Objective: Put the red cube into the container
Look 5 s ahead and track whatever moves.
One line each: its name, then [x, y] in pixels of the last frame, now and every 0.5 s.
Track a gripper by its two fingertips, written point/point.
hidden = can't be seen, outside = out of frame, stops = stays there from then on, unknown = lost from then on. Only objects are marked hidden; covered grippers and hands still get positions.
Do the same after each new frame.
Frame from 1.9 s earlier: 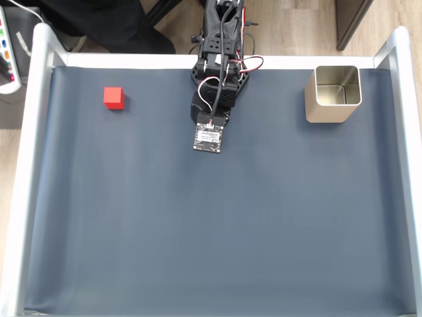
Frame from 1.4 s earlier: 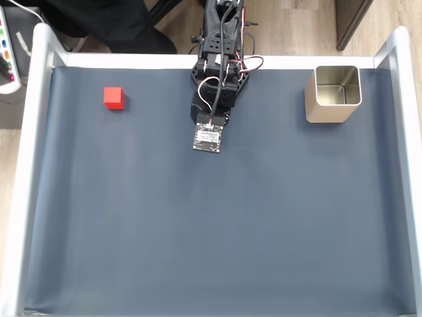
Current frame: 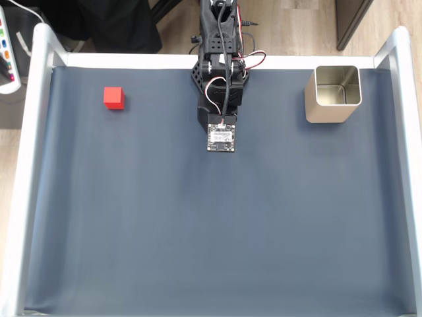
red cube: [114, 98] [114, 98] [114, 98] [114, 98] [114, 98] [114, 98] [114, 98] [114, 97] [112, 100] [112, 121] [189, 113]
black robot gripper: [216, 144]/[220, 144] [209, 147]/[212, 147] [184, 140]/[187, 142] [159, 114]/[160, 124] [134, 87]/[134, 105] [118, 74]/[117, 98] [115, 80]/[116, 106] [111, 86]/[114, 113] [109, 95]/[112, 112] [107, 116]/[113, 135] [183, 113]/[191, 121]

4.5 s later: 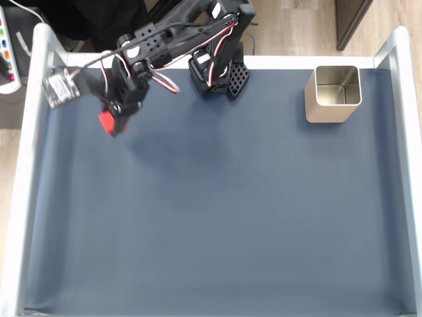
red cube: [112, 121] [189, 113] [266, 105] [344, 98] [338, 98] [332, 98] [326, 98] stops
black robot gripper: [107, 116]/[113, 135] [183, 113]/[191, 121] [259, 110]/[269, 106] [335, 107]/[347, 92] [337, 101]/[347, 87] [339, 95]/[347, 81] [341, 89]/[347, 76] [301, 155]/[309, 151] [249, 157]/[253, 155] [211, 152]/[214, 152] [209, 147]/[212, 147]

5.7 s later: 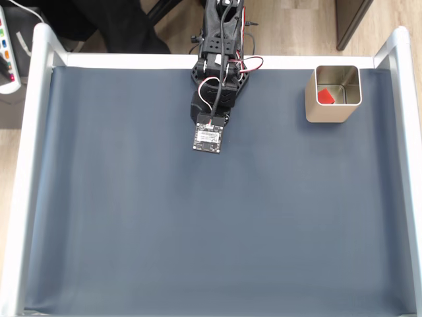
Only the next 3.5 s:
black robot gripper: [206, 143]/[210, 144] [206, 143]/[210, 144] [206, 143]/[210, 144] [204, 143]/[208, 143] [197, 141]/[200, 142] [205, 142]/[209, 143] [213, 143]/[217, 144] [218, 144]/[222, 144]

